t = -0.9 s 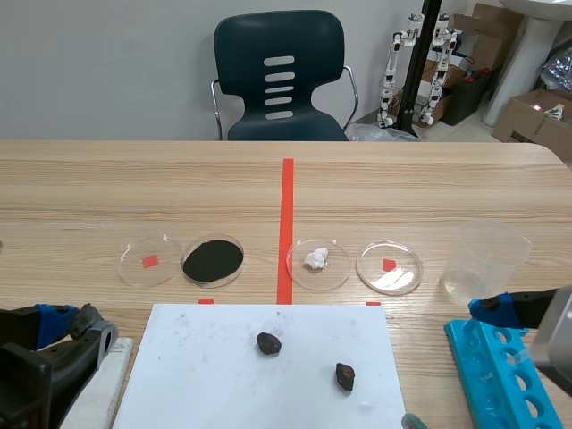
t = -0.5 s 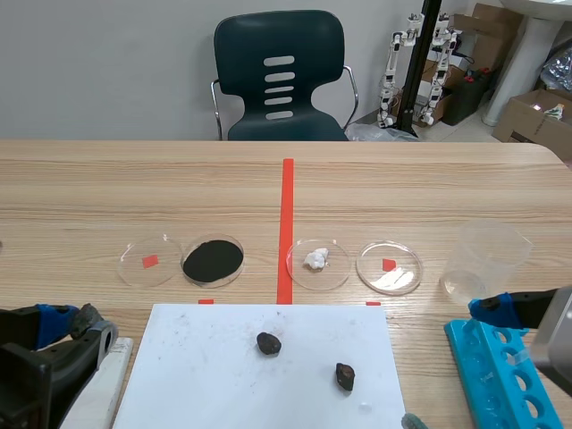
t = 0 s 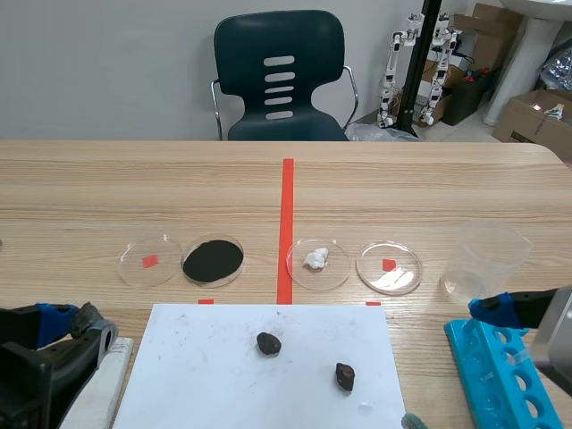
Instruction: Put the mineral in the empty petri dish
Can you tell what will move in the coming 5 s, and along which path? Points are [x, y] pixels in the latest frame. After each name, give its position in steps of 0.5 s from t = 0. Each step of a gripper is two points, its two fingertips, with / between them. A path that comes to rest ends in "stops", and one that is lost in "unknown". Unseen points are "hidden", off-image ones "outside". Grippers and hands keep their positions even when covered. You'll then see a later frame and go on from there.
dark grey mineral rock: [87, 319] [126, 327] hidden hidden hidden hidden hidden [156, 248] stops
left gripper: [76, 312]/[100, 325] [116, 320]/[139, 333] [124, 282]/[147, 290] [130, 262]/[153, 268] [136, 255]/[158, 259] [141, 248]/[163, 251] [131, 252]/[172, 246] [113, 249]/[179, 238] [104, 236]/[177, 229] stops

